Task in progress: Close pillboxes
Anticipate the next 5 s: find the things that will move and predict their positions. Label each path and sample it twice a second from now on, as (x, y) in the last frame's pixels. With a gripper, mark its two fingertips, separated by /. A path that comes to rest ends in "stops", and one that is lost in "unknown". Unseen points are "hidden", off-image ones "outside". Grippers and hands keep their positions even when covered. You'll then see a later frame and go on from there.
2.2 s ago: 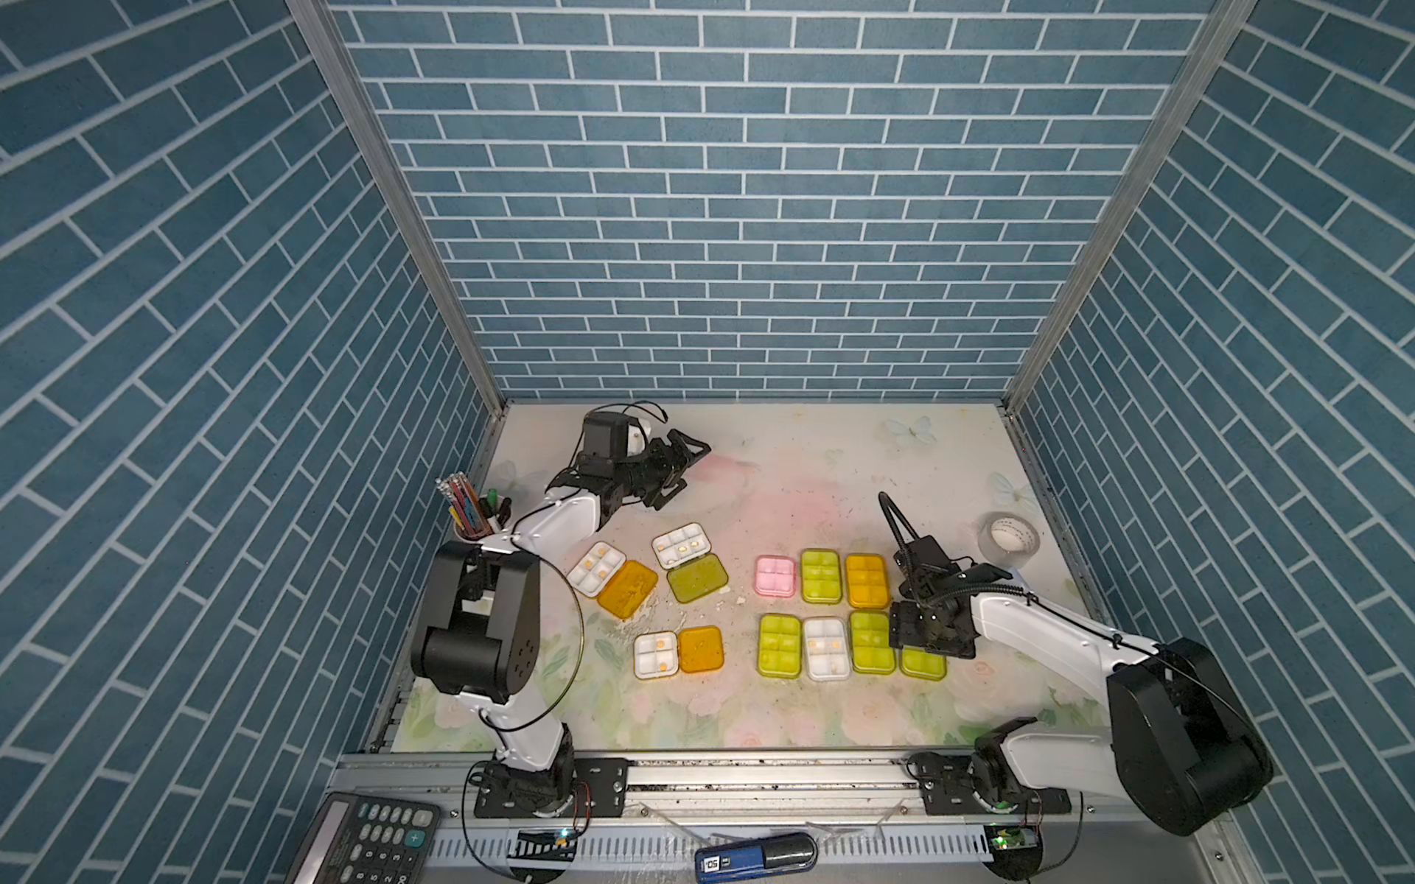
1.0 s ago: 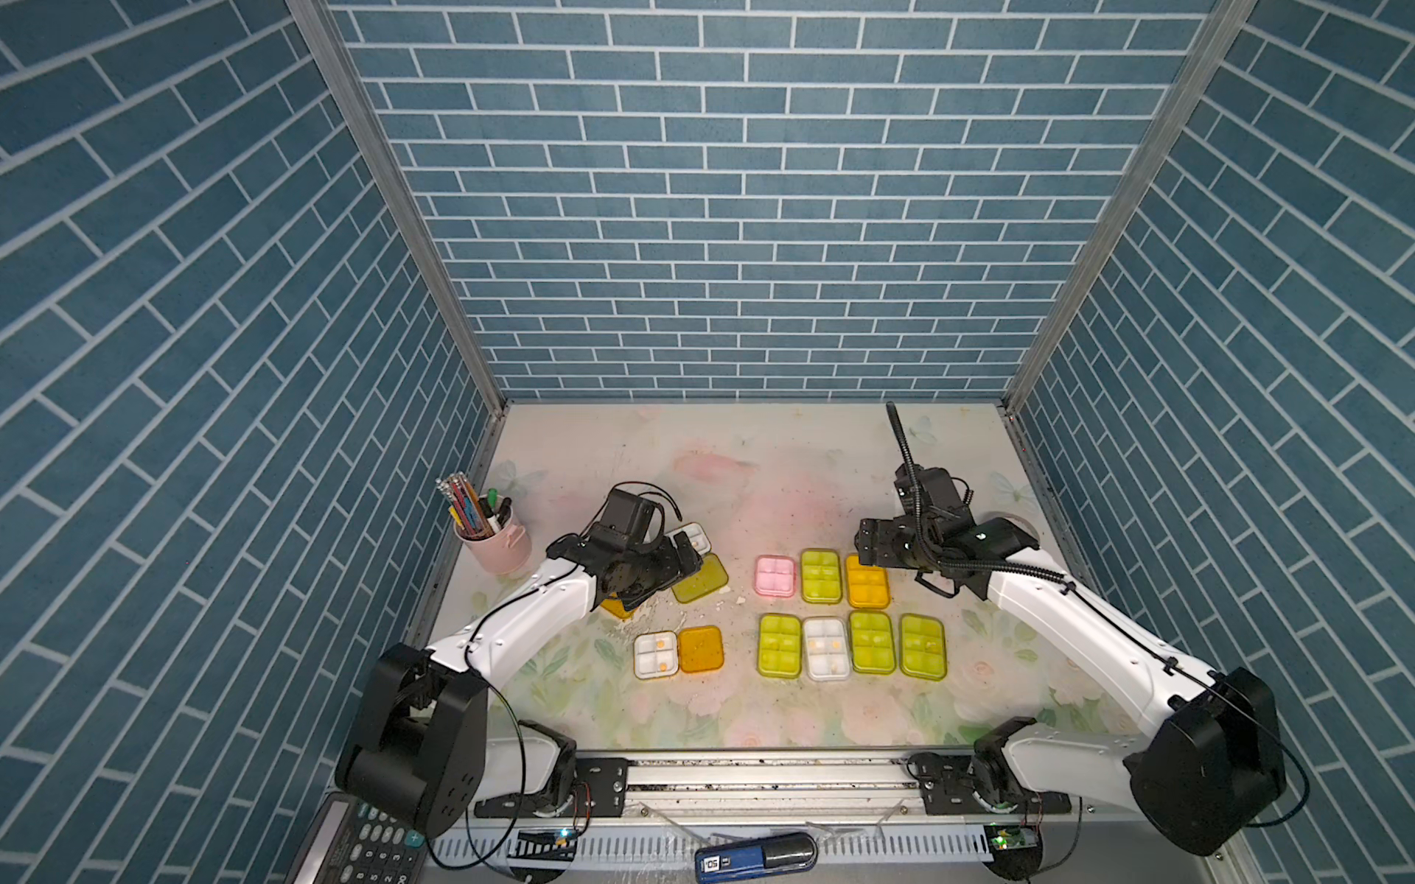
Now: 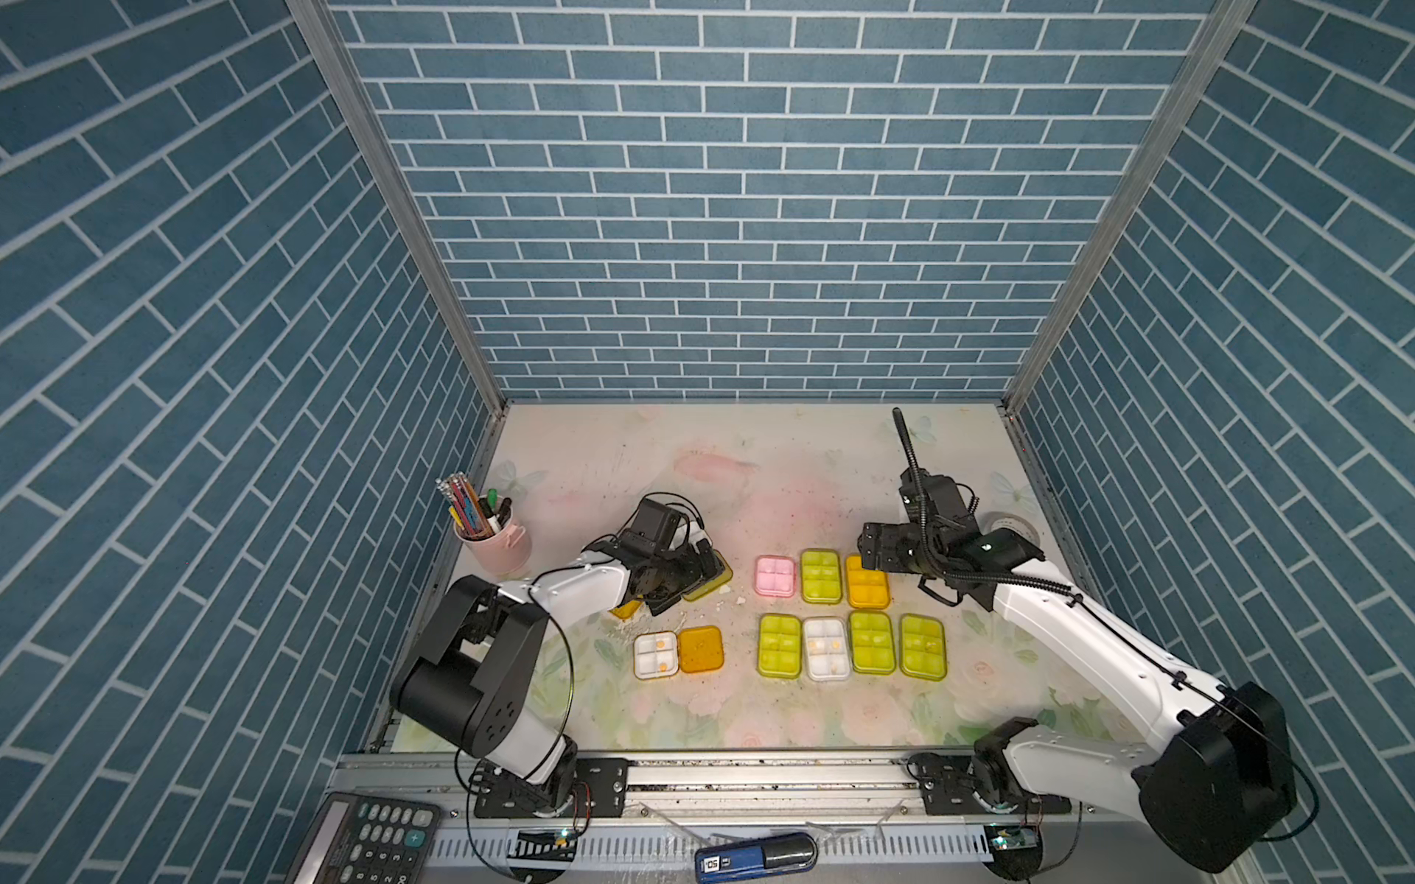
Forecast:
white pillbox with green lid: (696, 561) hidden hidden (714, 528) stops
robot's left gripper: (681, 596)/(723, 569) (729, 565)/(769, 541) (747, 523)/(787, 504) (663, 495)/(697, 465) (663, 522)/(694, 488) (670, 532)/(698, 495) (672, 532)/(698, 494) (673, 532)/(699, 495) (685, 532)/(709, 494) (687, 530)/(706, 489) (657, 504)/(672, 462)
robot's right gripper: (861, 542)/(910, 545) (871, 544)/(922, 545) (852, 534)/(900, 534) (791, 506)/(824, 511) (744, 507)/(769, 516) (736, 513)/(760, 524) (728, 508)/(749, 521) (725, 507)/(744, 522) (725, 493)/(743, 507) (714, 490)/(732, 504) (699, 492)/(719, 505)

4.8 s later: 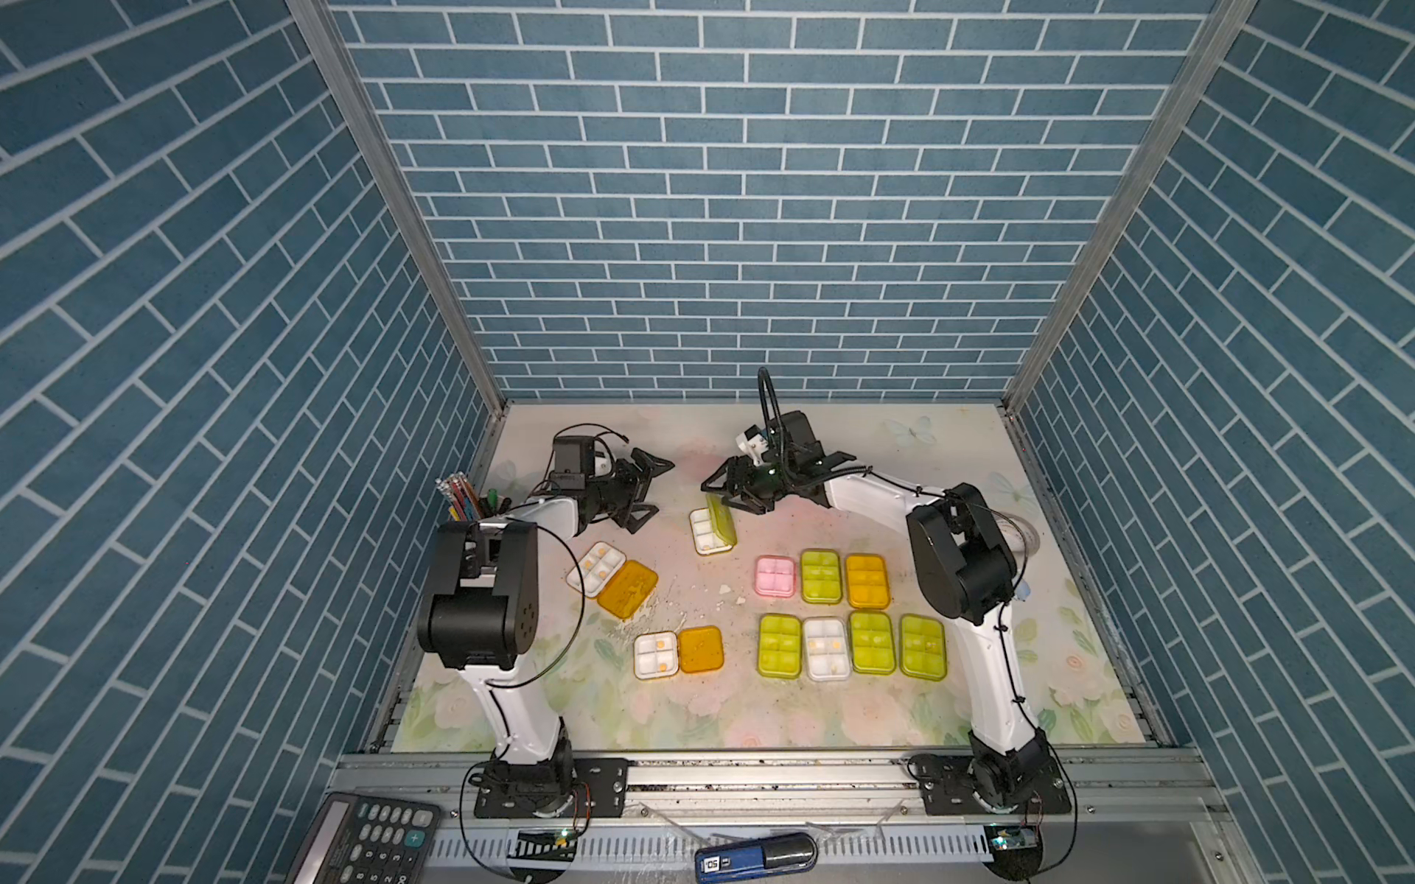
white pillbox with green lid: (712, 526) (710, 530) (710, 530) (710, 530) (710, 530) (710, 530) (713, 530) (721, 532) (817, 521) (906, 573) (913, 578)
robot's left gripper: (658, 507)/(673, 465) (657, 504)/(672, 462) (670, 504)/(687, 463) (664, 505)/(679, 463) (663, 504)/(677, 462) (661, 504)/(675, 462) (656, 504)/(670, 462) (656, 503)/(669, 461) (678, 509)/(693, 467) (709, 513)/(727, 474) (710, 513)/(728, 474)
robot's right gripper: (701, 487)/(720, 501) (710, 504)/(734, 513) (707, 521)/(737, 517) (711, 530)/(741, 523) (711, 531)/(741, 524) (703, 531)/(739, 521) (691, 537)/(729, 523) (702, 537)/(735, 525) (787, 514)/(825, 507) (894, 581)/(935, 585) (894, 580)/(932, 587)

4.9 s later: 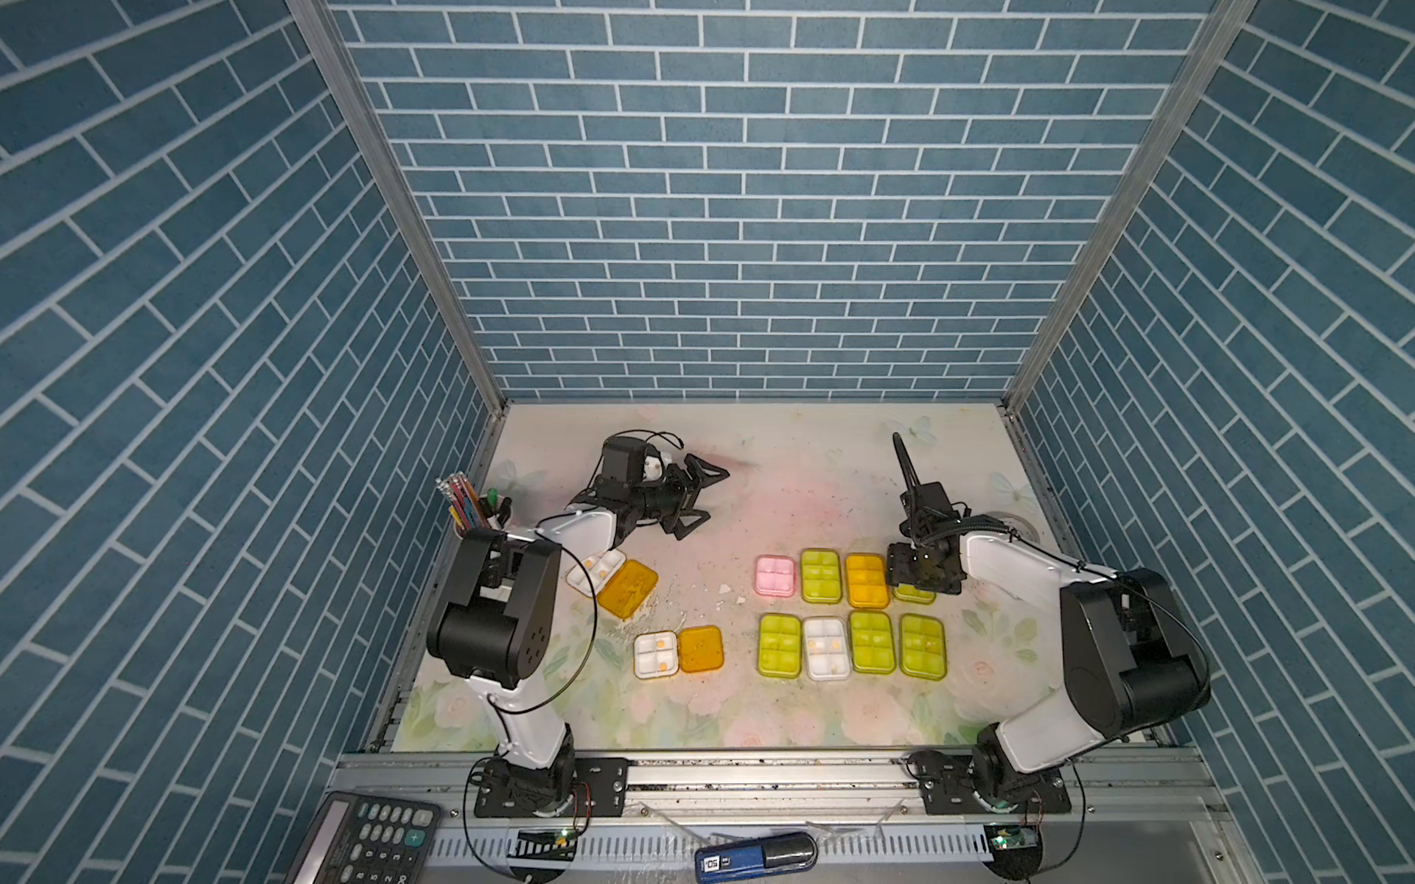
robot's left gripper: (710, 513)/(728, 474) (710, 513)/(728, 474) (701, 506)/(723, 470) (655, 532)/(691, 505) (616, 639)/(657, 602) (633, 654)/(666, 614) (633, 652)/(666, 614) (629, 658)/(664, 619) (631, 656)/(666, 618) (636, 655)/(669, 617) (654, 649)/(683, 611)
robot's right gripper: (894, 575)/(933, 582) (891, 581)/(935, 588) (896, 564)/(939, 572) (840, 556)/(870, 558) (737, 596)/(767, 596) (706, 618)/(737, 623) (697, 633)/(728, 641) (691, 631)/(720, 642) (688, 632)/(715, 642) (687, 631)/(712, 641) (682, 623)/(707, 632)

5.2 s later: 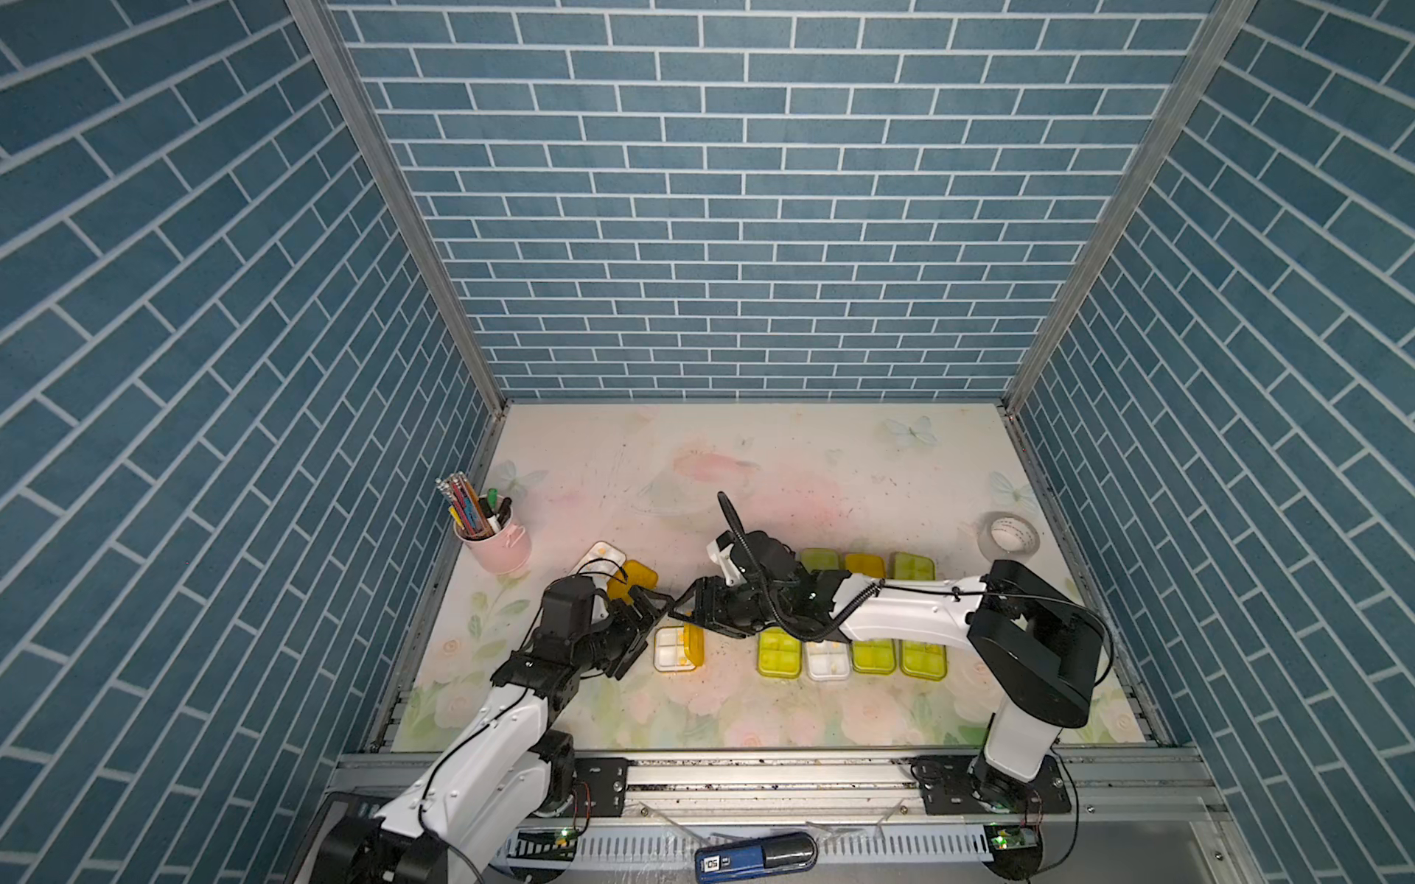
small square pillbox with orange lid: (679, 648) (674, 650) (674, 650) (674, 650) (680, 651) (691, 653) (716, 658) (728, 657) stops
robot's left gripper: (647, 642)/(673, 602) (621, 629)/(644, 586) (598, 611)/(629, 568) (586, 611)/(618, 568) (565, 615)/(602, 571) (567, 618)/(604, 575) (576, 609)/(611, 566) (583, 601)/(615, 558) (581, 619)/(614, 574) (588, 623)/(619, 578) (616, 595)/(647, 557)
robot's right gripper: (669, 613)/(694, 621) (669, 619)/(697, 623) (676, 642)/(712, 628) (678, 646)/(718, 626) (657, 643)/(701, 622) (653, 644)/(700, 623) (694, 644)/(734, 631) (701, 640)/(750, 625) (691, 607)/(741, 588) (725, 573)/(777, 558) (739, 565)/(790, 554)

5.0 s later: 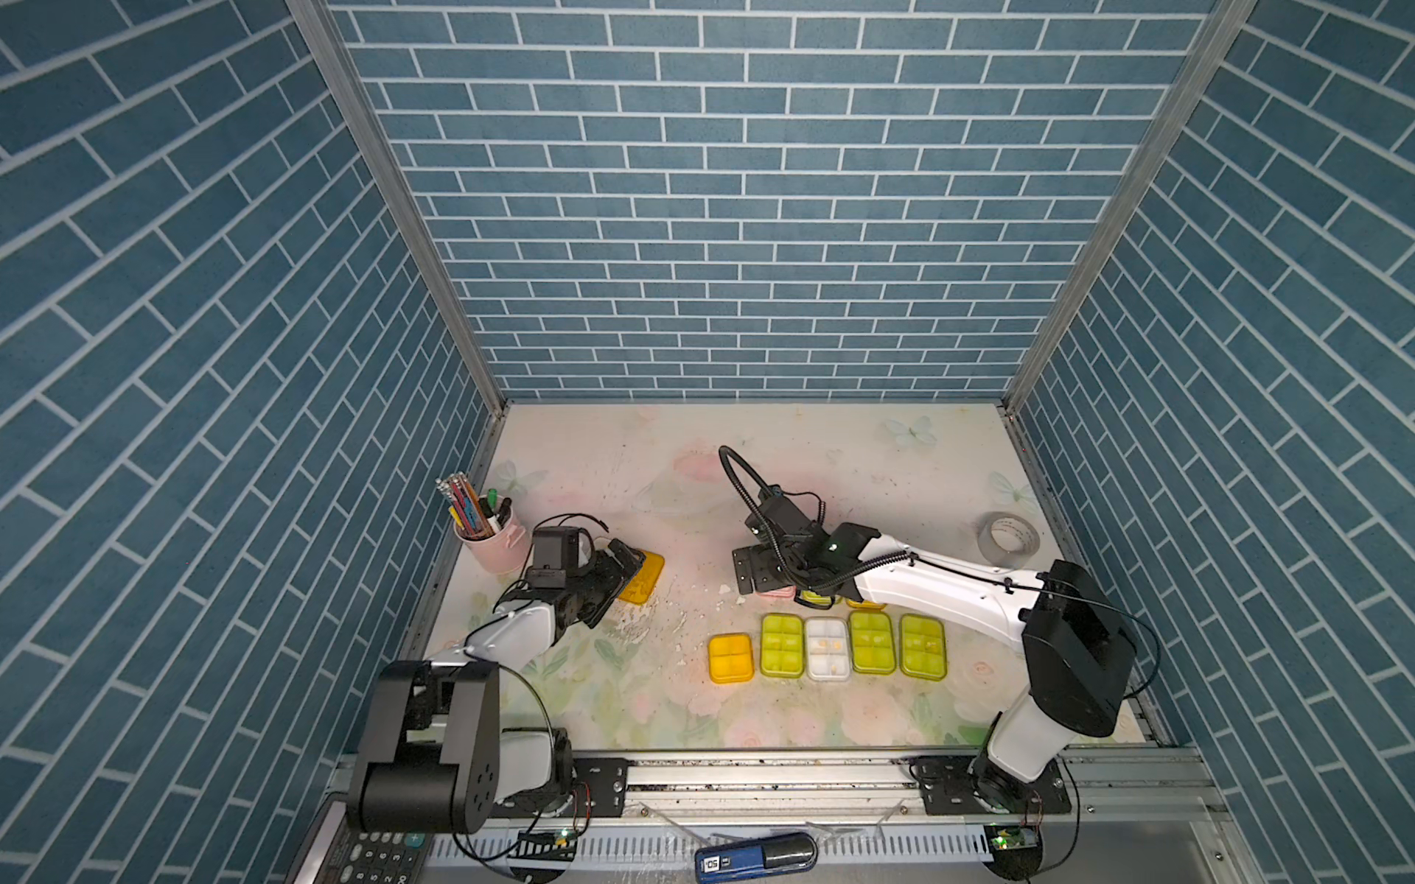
robot's left gripper: (613, 597)/(644, 558) (647, 578)/(679, 543) (610, 564)/(648, 528) (570, 579)/(606, 536) (569, 582)/(603, 539) (579, 578)/(610, 536) (582, 570)/(611, 528) (588, 563)/(616, 522) (589, 562)/(617, 521) (611, 561)/(638, 521) (617, 564)/(638, 521)
robot's right gripper: (738, 566)/(790, 555) (738, 564)/(789, 554) (702, 557)/(747, 543) (673, 553)/(710, 545) (658, 545)/(692, 545) (657, 536)/(687, 545) (647, 529)/(675, 540) stops

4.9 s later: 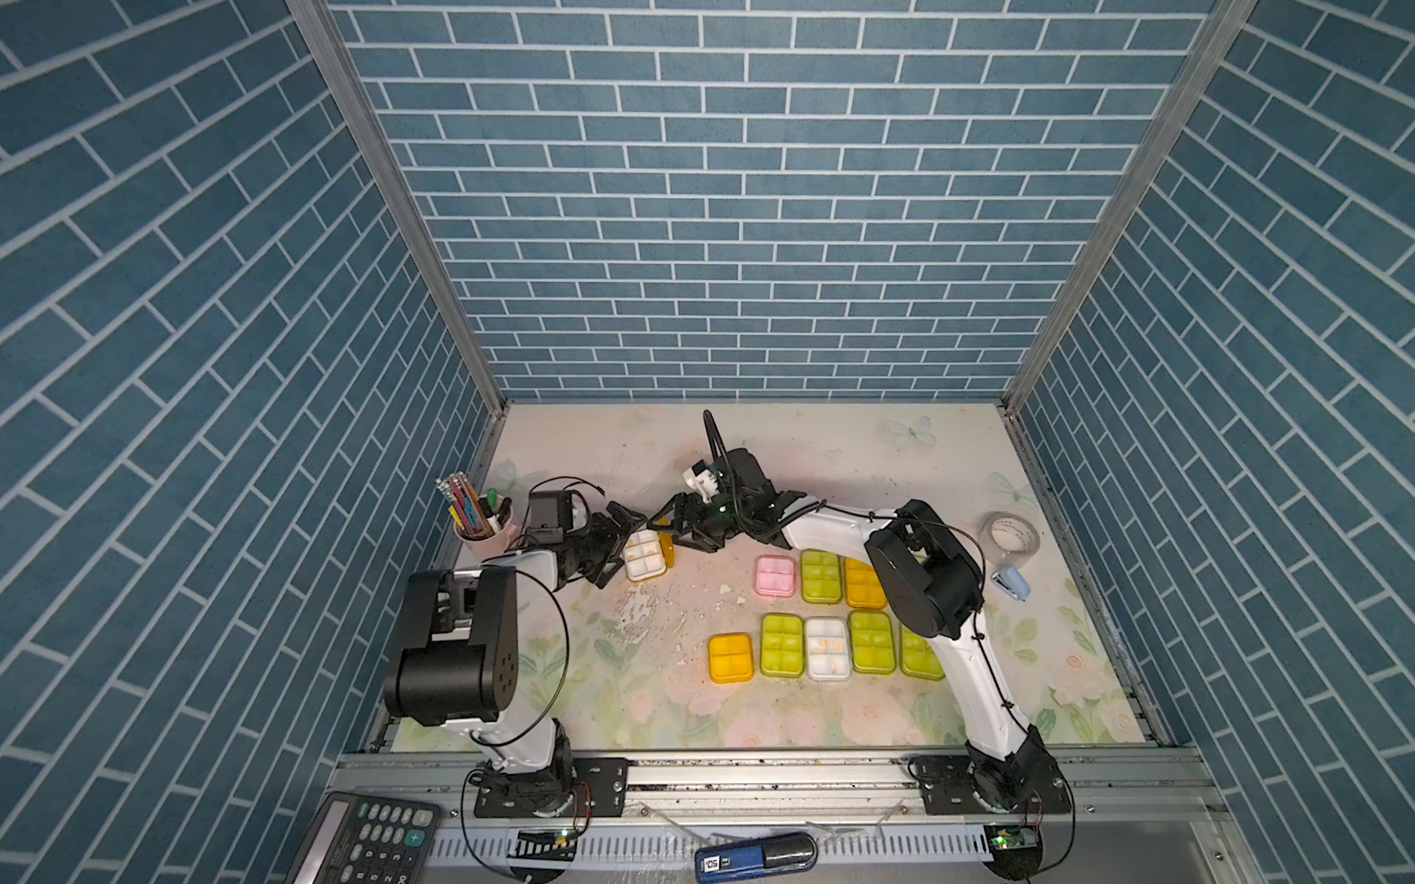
robot's left gripper: (623, 560)/(645, 519) (586, 543)/(608, 499) (582, 533)/(612, 494) (590, 541)/(618, 502) (592, 539)/(618, 499) (593, 539)/(619, 500) (582, 540)/(606, 498) stops
robot's right gripper: (647, 526)/(669, 540) (629, 527)/(652, 540) (636, 543)/(669, 544) (637, 555)/(672, 548) (640, 557)/(675, 549) (638, 558)/(675, 547) (623, 570)/(666, 552) (635, 565)/(669, 548) (672, 572)/(707, 556) (704, 591)/(742, 582) (708, 600)/(748, 595)

